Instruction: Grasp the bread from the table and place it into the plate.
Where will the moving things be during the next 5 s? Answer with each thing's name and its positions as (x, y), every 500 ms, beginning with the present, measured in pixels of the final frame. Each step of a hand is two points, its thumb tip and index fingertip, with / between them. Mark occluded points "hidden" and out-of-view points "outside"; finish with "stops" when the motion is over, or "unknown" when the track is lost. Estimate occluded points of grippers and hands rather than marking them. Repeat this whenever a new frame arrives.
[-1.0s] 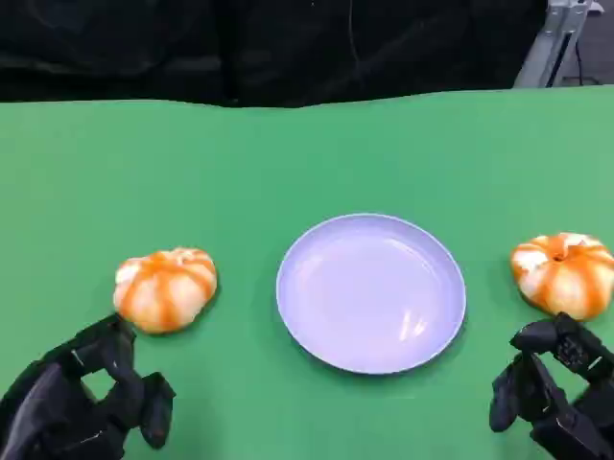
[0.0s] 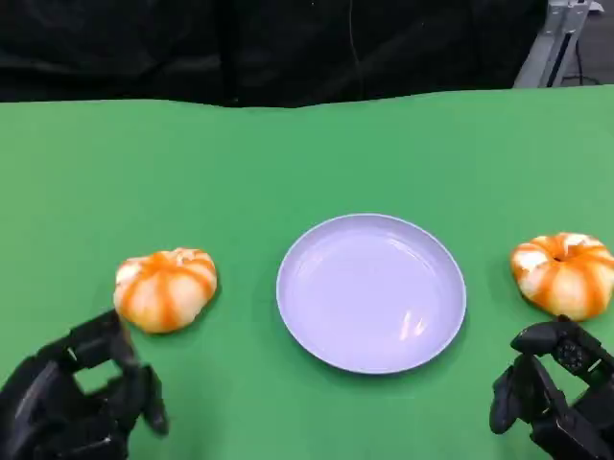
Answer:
orange-striped bread roll: (165, 289) (165, 289) (165, 289) (165, 289) (165, 289) (166, 289) (168, 288) (171, 284) (175, 273) (213, 267) (275, 264)
left black robot hand: (161, 431)/(132, 369) (163, 397)/(157, 324) (164, 363)/(181, 279) (165, 336)/(199, 244) (163, 336)/(190, 253) (164, 332)/(188, 254) (169, 322)/(182, 260) (174, 314)/(184, 258) (180, 301)/(183, 251) (217, 296)/(221, 246) (274, 296)/(285, 242)

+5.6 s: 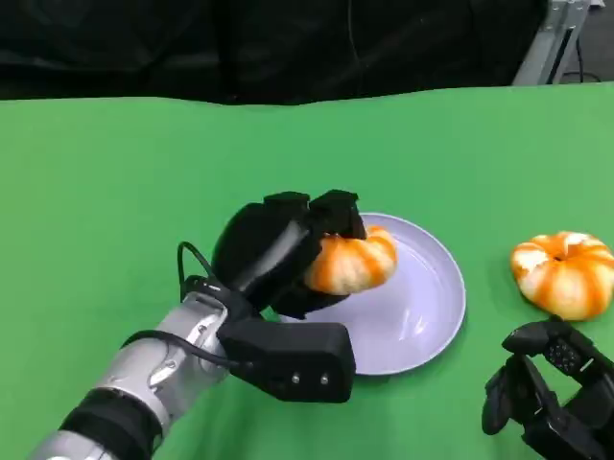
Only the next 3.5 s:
orange-striped bread roll: (348, 261) (351, 282) (353, 302) (353, 314) stops
left black robot hand: (343, 296)/(362, 238) (343, 318)/(373, 248) (340, 335)/(380, 252) (314, 323)/(353, 232) (246, 285)/(259, 218) (209, 345)/(207, 276) (172, 405)/(154, 335) (143, 453)/(112, 381)
right black robot hand: (489, 430)/(504, 345) (481, 429)/(496, 344) (474, 428)/(490, 344) (474, 428)/(490, 344) (471, 427)/(486, 344) (474, 428)/(489, 344) (476, 428)/(492, 345) (479, 428)/(494, 345)

